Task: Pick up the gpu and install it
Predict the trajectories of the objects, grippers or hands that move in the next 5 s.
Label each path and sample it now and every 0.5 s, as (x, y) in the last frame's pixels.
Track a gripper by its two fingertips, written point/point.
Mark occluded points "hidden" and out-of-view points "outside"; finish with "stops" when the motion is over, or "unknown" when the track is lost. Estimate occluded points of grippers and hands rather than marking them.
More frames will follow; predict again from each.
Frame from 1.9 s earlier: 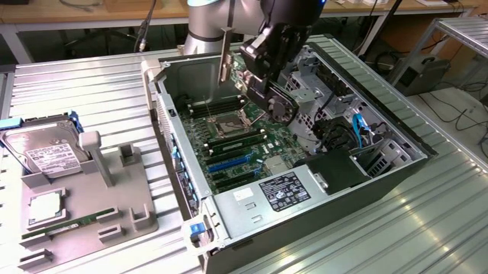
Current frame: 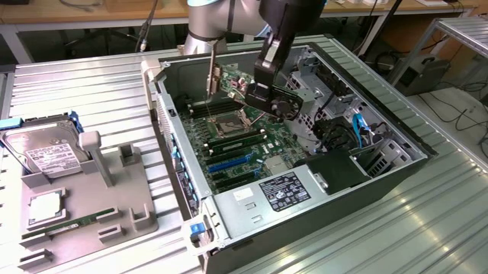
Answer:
graphics card with black fan: (255, 94) (254, 95) (253, 96) (252, 97) (250, 100) (248, 103) (247, 106) (247, 110) (246, 113) (245, 117) (244, 120)
gripper: (265, 88)/(262, 95) (264, 89)/(262, 96) (263, 91)/(262, 97) (261, 92)/(262, 99) (260, 94)/(261, 101) (259, 96)/(261, 103) (257, 98)/(260, 105) (256, 100)/(260, 107) (255, 105)/(259, 112) (254, 109)/(258, 115) (253, 112)/(257, 119)

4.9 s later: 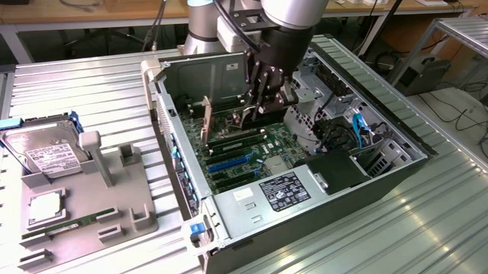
graphics card with black fan: (245, 119) (243, 123) (241, 127) (239, 131) (237, 135) (235, 138) (232, 141) (231, 143) (230, 146) stops
gripper: (254, 111)/(258, 118) (252, 115)/(256, 122) (251, 119)/(254, 126) (248, 124)/(252, 130) (246, 128)/(249, 135) (241, 133)/(245, 140) (239, 137)/(242, 143) (238, 140)/(241, 146) (238, 142)/(241, 149) (237, 144)/(240, 151) (236, 146)/(239, 152)

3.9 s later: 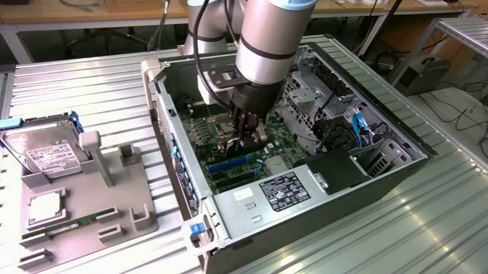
gripper: (238, 142)/(241, 148) (237, 144)/(240, 150) (236, 145)/(239, 152) (235, 147)/(238, 153) (235, 148)/(238, 155) stops

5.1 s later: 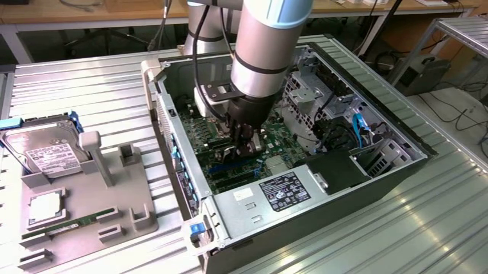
gripper: (236, 152)/(239, 158) (236, 152)/(239, 159) (236, 153)/(239, 159) (235, 153)/(238, 160) (235, 154)/(238, 160) (234, 149)/(239, 161) (235, 142)/(241, 154) (234, 141)/(239, 150) (233, 145)/(233, 146) (231, 147)/(231, 147) (229, 148)/(230, 148)

